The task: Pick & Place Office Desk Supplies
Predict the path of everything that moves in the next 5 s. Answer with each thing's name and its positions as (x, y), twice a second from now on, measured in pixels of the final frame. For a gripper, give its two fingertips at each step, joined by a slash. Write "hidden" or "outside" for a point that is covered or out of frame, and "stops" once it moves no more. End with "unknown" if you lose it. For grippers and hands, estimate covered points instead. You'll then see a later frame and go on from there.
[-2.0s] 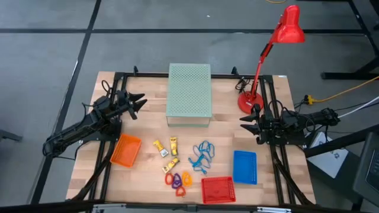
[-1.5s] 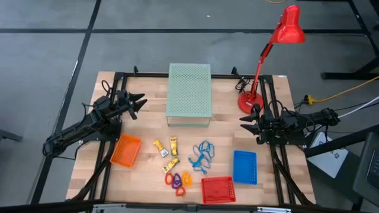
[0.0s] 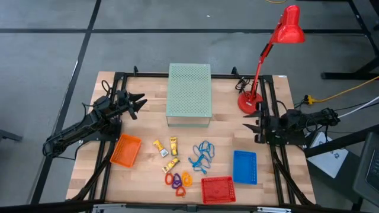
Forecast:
robot's left gripper: (147, 98)/(149, 103) (144, 92)/(146, 97) (110, 80)/(104, 86) (109, 79)/(101, 84) (119, 81)/(113, 85) (127, 79)/(121, 81) (136, 74)/(139, 80) (142, 93)/(144, 99) (160, 127)/(158, 135) (163, 145)/(158, 153) (165, 148)/(159, 156)
robot's right gripper: (245, 124)/(245, 117) (254, 106)/(253, 101) (256, 103)/(255, 95) (252, 94)/(251, 86) (251, 91)/(250, 84) (256, 87)/(252, 81) (227, 79)/(231, 75) (225, 83)/(229, 79) (222, 87)/(225, 82) (219, 92)/(222, 87) (218, 95)/(221, 90)

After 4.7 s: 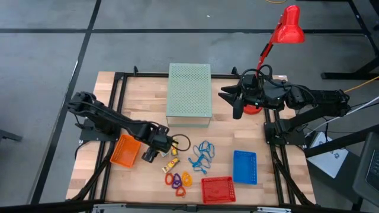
yellow glue tube: (160, 148) (160, 148) hidden hidden (157, 145) (161, 137) (144, 142) (123, 147) (124, 151) (126, 151) (127, 151)
robot's left gripper: (163, 147)/(158, 155) (166, 150)/(161, 157) (160, 152)/(157, 158) (159, 154)/(158, 156) (166, 153)/(166, 154) (177, 135)/(177, 136) (151, 143)/(151, 144) (134, 141)/(134, 142) (133, 146)/(134, 147) (134, 142)/(136, 148) (154, 139)/(155, 145)
robot's right gripper: (218, 94)/(221, 89) (218, 95)/(221, 90) (218, 95)/(221, 90) (218, 95)/(221, 90) (218, 95)/(221, 89) (218, 95)/(221, 89) (218, 93)/(221, 87) (220, 87)/(223, 82) stops

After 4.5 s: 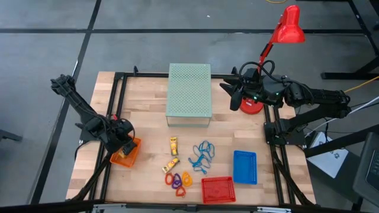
yellow glue tube: (171, 164) (171, 164) (171, 164) hidden hidden (171, 167) hidden hidden hidden (128, 150) (133, 150)
robot's left gripper: (134, 142)/(136, 148) (154, 139)/(155, 145) (174, 150)/(178, 157) (169, 163)/(174, 171) (168, 166)/(174, 174) (168, 172)/(173, 178) (171, 170)/(172, 171) (140, 157)/(142, 158) (129, 143)/(131, 144) (124, 148)/(125, 149) (122, 146)/(128, 149)
robot's right gripper: (220, 84)/(224, 79) (220, 85)/(223, 80) (218, 99)/(219, 93) (217, 105)/(218, 96) (217, 104)/(217, 95) (217, 105)/(217, 96) (217, 102)/(218, 93) (216, 97)/(218, 88) (216, 93)/(218, 85) (217, 88)/(220, 80) (217, 85)/(220, 78)

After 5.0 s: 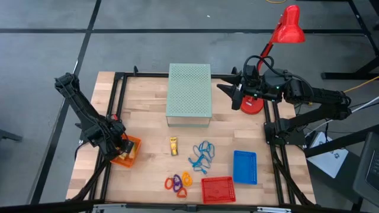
yellow glue tube: (174, 146) (174, 146) (174, 146) (174, 146) (174, 147) (174, 148) (165, 144) (145, 144) (128, 149) stops
robot's left gripper: (122, 146)/(128, 149) (138, 135)/(143, 138) (156, 141)/(162, 142) (169, 148)/(176, 149) (170, 154)/(177, 155) (171, 154)/(174, 155) (173, 148)/(176, 149) (146, 149)/(148, 149) (126, 146)/(129, 147) (124, 151)/(126, 152) (122, 149)/(128, 152)
robot's right gripper: (217, 85)/(220, 78) (217, 84)/(220, 77) (216, 86)/(219, 79) (216, 98)/(216, 89) (217, 102)/(216, 92) (217, 100)/(216, 91) (216, 94)/(216, 86) (216, 85)/(217, 78) (215, 79)/(218, 72) (212, 80)/(215, 73) (212, 80)/(215, 74)

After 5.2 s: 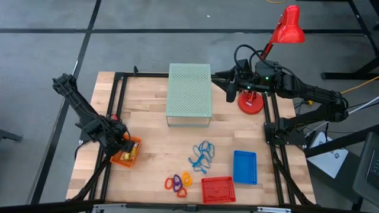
robot's left gripper: (124, 149)/(130, 152) (147, 129)/(149, 133) (164, 146)/(165, 152) (173, 158)/(172, 165) (169, 180)/(167, 186) (165, 181)/(163, 187) (167, 183)/(166, 188) (165, 187)/(165, 188) (183, 172)/(183, 172) (220, 159)/(220, 159) (221, 184)/(221, 184)
robot's right gripper: (212, 80)/(215, 74) (213, 71)/(214, 64) (214, 76)/(213, 68) (213, 86)/(211, 78) (215, 96)/(211, 88) (215, 97)/(212, 88) (214, 96)/(211, 87) (214, 95)/(211, 87) (217, 91)/(214, 82) stops

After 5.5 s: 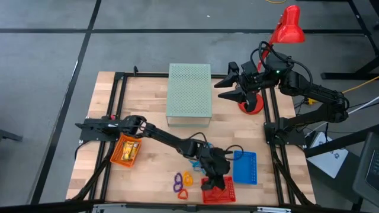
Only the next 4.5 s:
robot's left gripper: (219, 202)/(219, 203) (221, 197)/(218, 203) (220, 194)/(219, 199) (187, 132)/(188, 138) (161, 148)/(162, 153) (176, 160)/(174, 165) (180, 166)/(179, 170) (182, 174)/(179, 178) stops
robot's right gripper: (218, 96)/(214, 86) (218, 97)/(214, 88) (219, 90)/(215, 80) (219, 88)/(215, 78) (217, 95)/(222, 88) (219, 126)/(225, 122) (222, 133)/(229, 128) stops

